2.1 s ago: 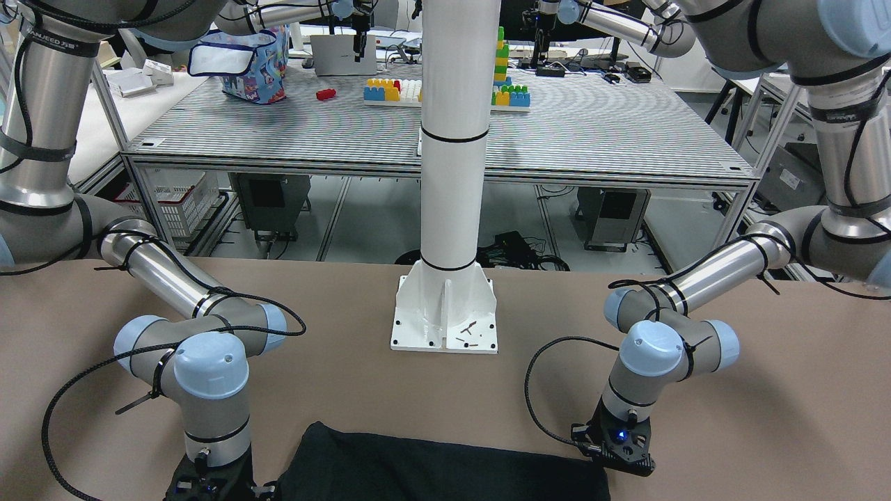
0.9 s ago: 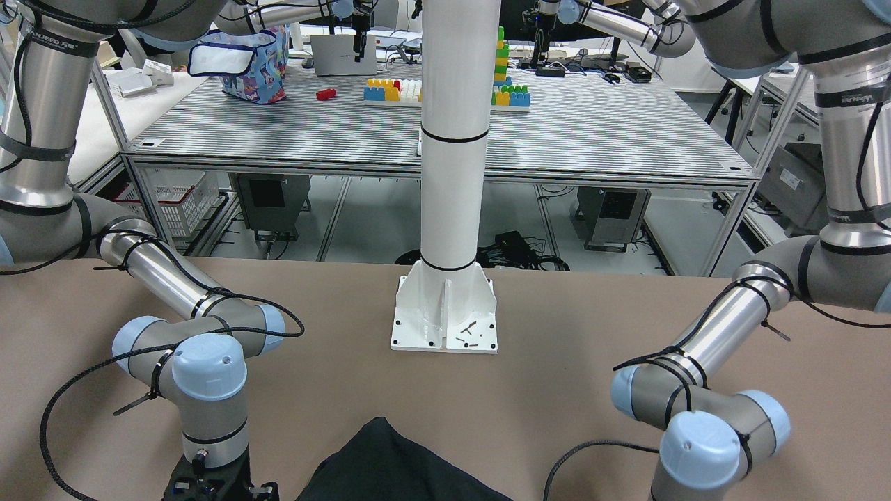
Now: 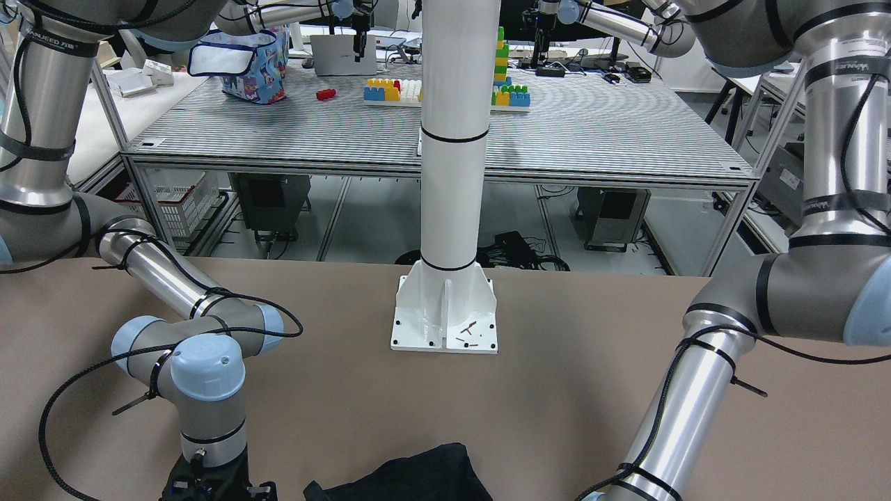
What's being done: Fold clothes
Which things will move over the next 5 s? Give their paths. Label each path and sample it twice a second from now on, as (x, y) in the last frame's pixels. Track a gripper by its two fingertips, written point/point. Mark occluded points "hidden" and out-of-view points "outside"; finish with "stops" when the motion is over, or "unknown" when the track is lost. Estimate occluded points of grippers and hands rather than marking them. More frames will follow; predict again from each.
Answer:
black garment: (415, 480) (419, 481) (422, 481) (424, 481) (425, 480) (427, 478) (430, 469) (433, 460) (432, 453) stops
left gripper: outside outside (299, 494)/(322, 488) (316, 493)/(333, 488) (332, 492)/(343, 487) (347, 484)/(354, 480) (361, 458)/(368, 454) (374, 431)/(381, 428) (381, 413)/(388, 411) (359, 422)/(391, 415) (332, 456)/(386, 451)

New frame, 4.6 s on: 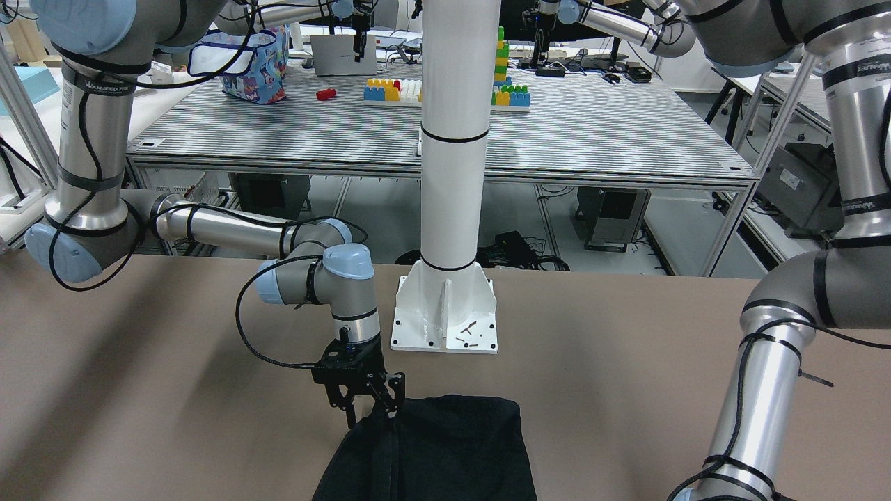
left gripper: (351, 426)/(393, 417) (326, 466)/(384, 462) outside outside outside outside outside (369, 434)/(415, 433) (369, 431)/(409, 429) (368, 427)/(403, 425) (368, 422)/(397, 421)

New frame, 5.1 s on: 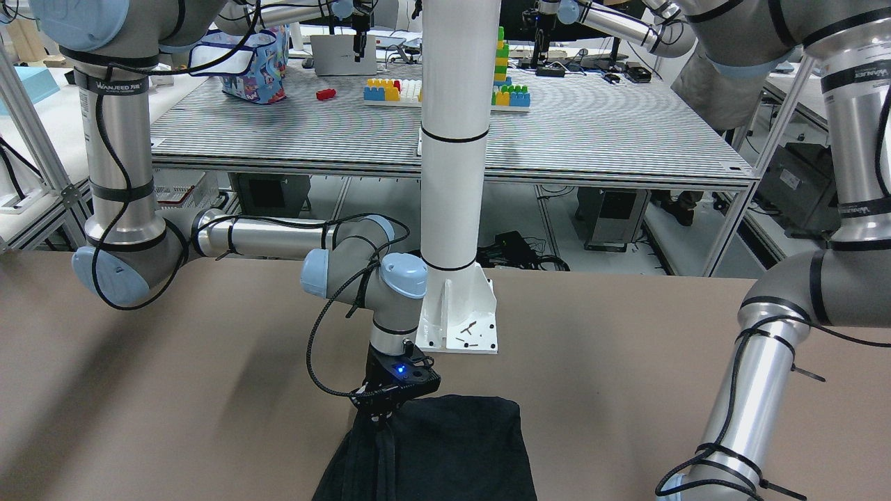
black garment: (432, 451) (432, 451) (432, 451) (432, 451) (432, 451) (432, 451) (432, 451) (432, 451) (425, 449) (415, 447) (412, 447)
left gripper: (368, 422)/(395, 420) (366, 418)/(394, 417) (365, 415)/(393, 414) (368, 421)/(394, 419) (371, 421)/(389, 419) (373, 419)/(383, 417) (374, 418)/(382, 416) (370, 413)/(377, 411) (359, 406)/(373, 405) (346, 398)/(371, 398) (332, 431)/(377, 430)

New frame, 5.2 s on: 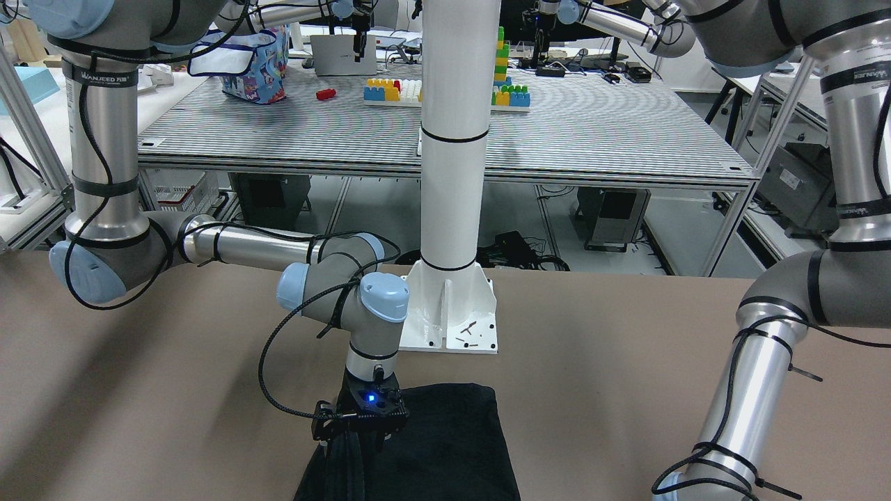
left gripper: (326, 451)/(380, 449) (319, 462)/(375, 458) (309, 474)/(366, 469) (264, 493)/(322, 492) outside outside outside outside outside outside outside

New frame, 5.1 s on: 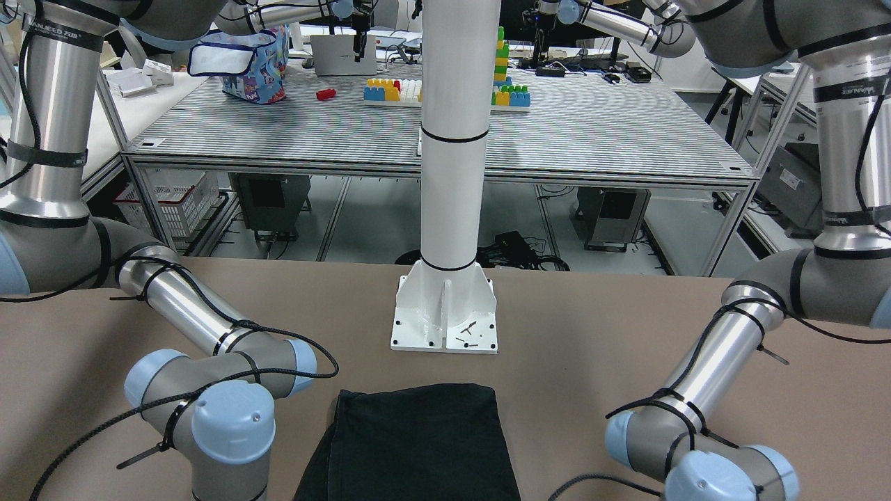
black garment: (412, 447) (418, 447) (425, 448) (431, 448) (447, 450) (463, 453) (479, 455) stops

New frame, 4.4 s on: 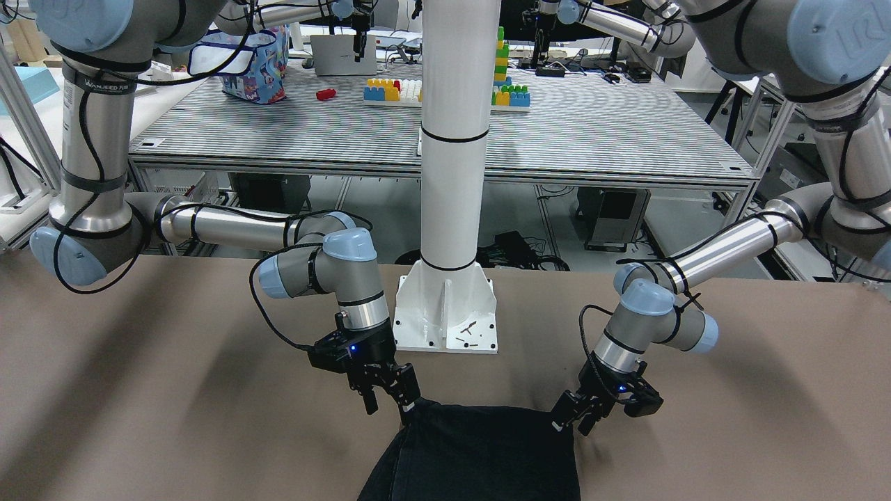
left gripper: (372, 412)/(409, 422) (370, 413)/(407, 423) (368, 413)/(404, 424) (366, 414)/(402, 425) (365, 415)/(400, 426) (364, 416)/(398, 427) (373, 421)/(406, 430) (384, 427)/(416, 435) (394, 430)/(422, 435) (401, 430)/(423, 431) (407, 432)/(421, 432)
right gripper: (555, 427)/(583, 433) (554, 428)/(576, 433) (553, 429)/(569, 433) (553, 427)/(567, 431) stops

